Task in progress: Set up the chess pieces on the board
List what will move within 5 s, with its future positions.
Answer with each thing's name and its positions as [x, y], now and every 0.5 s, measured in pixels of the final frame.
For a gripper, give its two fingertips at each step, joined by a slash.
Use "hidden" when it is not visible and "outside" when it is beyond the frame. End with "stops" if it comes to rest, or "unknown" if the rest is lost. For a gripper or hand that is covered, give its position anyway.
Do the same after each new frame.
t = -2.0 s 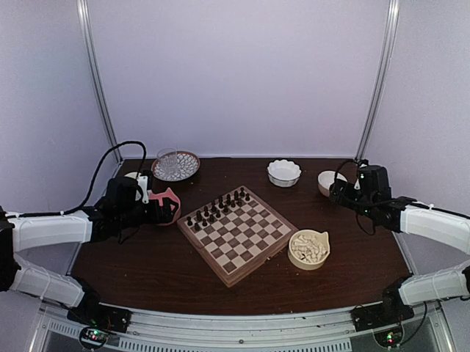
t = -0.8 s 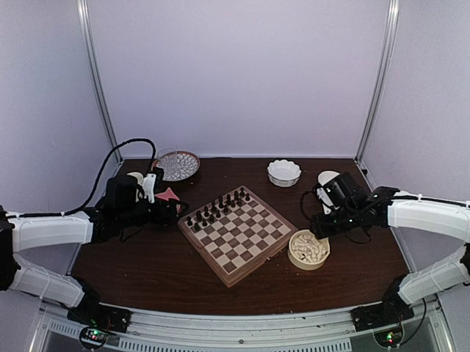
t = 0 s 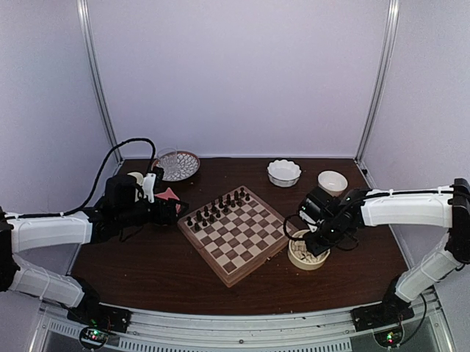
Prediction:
white chess pawn: [306, 251] [306, 251] hidden [310, 243] [288, 213] hidden hidden hidden hidden [277, 225] hidden
robot's right gripper: [308, 249]/[317, 244] [309, 249]/[315, 246] [309, 252]/[314, 249] [311, 237]/[314, 235] [288, 207]/[292, 206] [275, 214]/[277, 213] [274, 214]/[277, 213] [274, 215]/[278, 213] [273, 216]/[280, 213] [274, 211]/[282, 208] [274, 215]/[282, 212]

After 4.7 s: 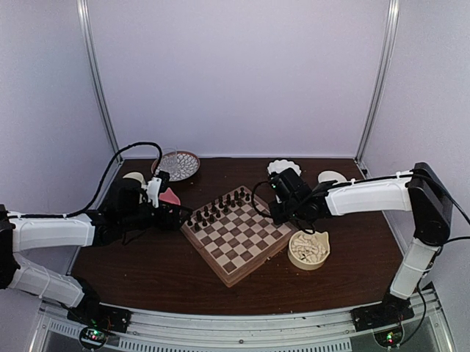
robot's right gripper: [274, 211]/[283, 208] [274, 219]/[282, 216] [274, 218]/[279, 216] [275, 219]/[278, 218] [275, 220]/[278, 219] [276, 221]/[280, 220] [274, 223]/[282, 220] [273, 209]/[289, 202] [286, 210]/[302, 202] [296, 237]/[305, 229] [302, 249]/[308, 242]

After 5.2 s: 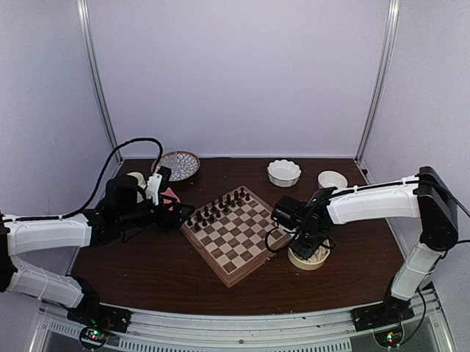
tall white chess piece: hidden hidden [303, 240] [291, 226] [275, 226] [260, 234] [248, 240] [245, 243] [246, 246] stops
small white chess piece: hidden hidden hidden hidden hidden [261, 230] [251, 234] [248, 237] [246, 241] stops
robot's left gripper: [177, 201]/[195, 209] [177, 201]/[195, 209] [176, 200]/[194, 209] [177, 201]/[195, 209] [191, 204]/[205, 216] [218, 227]/[226, 246] [229, 230]/[235, 252] [235, 238]/[238, 258] [237, 243]/[239, 258] [240, 245]/[241, 256] [242, 247]/[243, 256]
robot's right gripper: [304, 250]/[309, 243] [307, 245]/[310, 242] [300, 222]/[302, 220] [292, 210]/[295, 208] [270, 208]/[273, 206] [260, 223]/[262, 220] [249, 228]/[251, 225] [247, 232]/[248, 229] [245, 237]/[246, 234] stops

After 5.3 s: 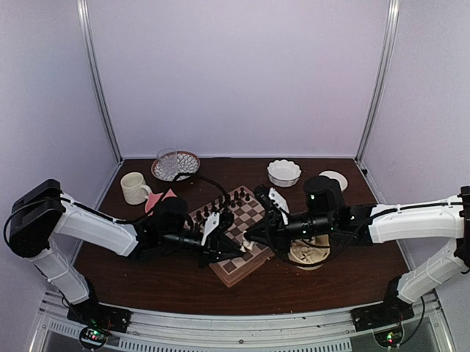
tall white chess piece: [246, 248] [248, 247] [243, 239] [237, 228] [233, 226] [233, 235] [233, 244] [228, 256] [227, 261] stops
small white chess piece: [248, 243] [255, 230] hidden hidden hidden hidden [251, 243] [251, 243] hidden hidden hidden
robot's left gripper: [243, 252]/[243, 254] [242, 252]/[242, 255] [238, 241]/[239, 244] [230, 229]/[231, 232] [228, 230]/[229, 232] [227, 229]/[229, 232] [226, 230]/[228, 234] [225, 230]/[229, 236] [219, 227]/[231, 241] [217, 233]/[236, 250] [203, 230]/[229, 242]
robot's right gripper: [245, 237]/[245, 234] [253, 224]/[254, 221] [263, 222]/[265, 220] [253, 235]/[256, 233] [251, 235]/[253, 233] [248, 235]/[253, 231] [246, 238]/[254, 231] [249, 238]/[254, 234] [253, 235]/[255, 233] [257, 229]/[260, 227] [261, 224]/[263, 223]

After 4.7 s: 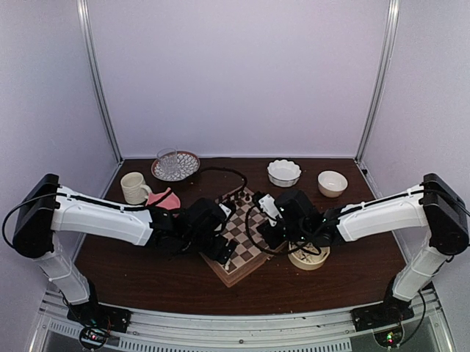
robot's left gripper: [209, 231]/[234, 248] [204, 232]/[230, 244] [210, 241]/[232, 249] [214, 246]/[234, 253] [219, 251]/[232, 256] [224, 254]/[231, 257] [226, 253]/[229, 254] [227, 246]/[230, 248] stops
robot's right gripper: [259, 228]/[261, 227] [262, 223]/[264, 221] [264, 222]/[266, 220] [265, 221]/[267, 219] [265, 220]/[267, 219] [265, 219]/[268, 218] [266, 219]/[268, 217] [271, 219]/[273, 218] [274, 228]/[276, 226] [271, 232]/[273, 230] [268, 232]/[271, 231]

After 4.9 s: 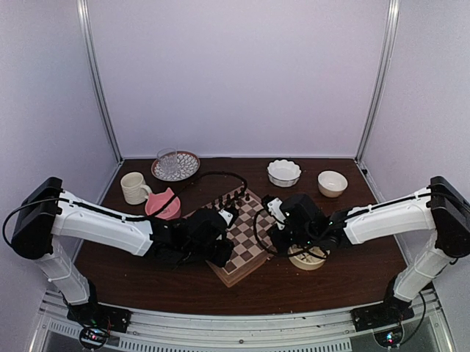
robot's left gripper: [229, 245]/[232, 246] [229, 245]/[232, 247] [233, 247]/[236, 249] [239, 248]/[241, 250] [228, 243]/[230, 244] [234, 239]/[236, 241] [237, 239]/[239, 240] [240, 238]/[243, 241] [237, 236]/[242, 242] [233, 227]/[243, 240] [234, 240]/[242, 254]
robot's right gripper: [269, 232]/[271, 231] [265, 236]/[274, 230] [264, 232]/[273, 225] [252, 239]/[259, 231] [240, 255]/[246, 242] [230, 266]/[234, 253] [229, 262]/[232, 253] [230, 259]/[231, 257] [232, 257]/[233, 255] [237, 255]/[238, 253] [238, 258]/[239, 256]

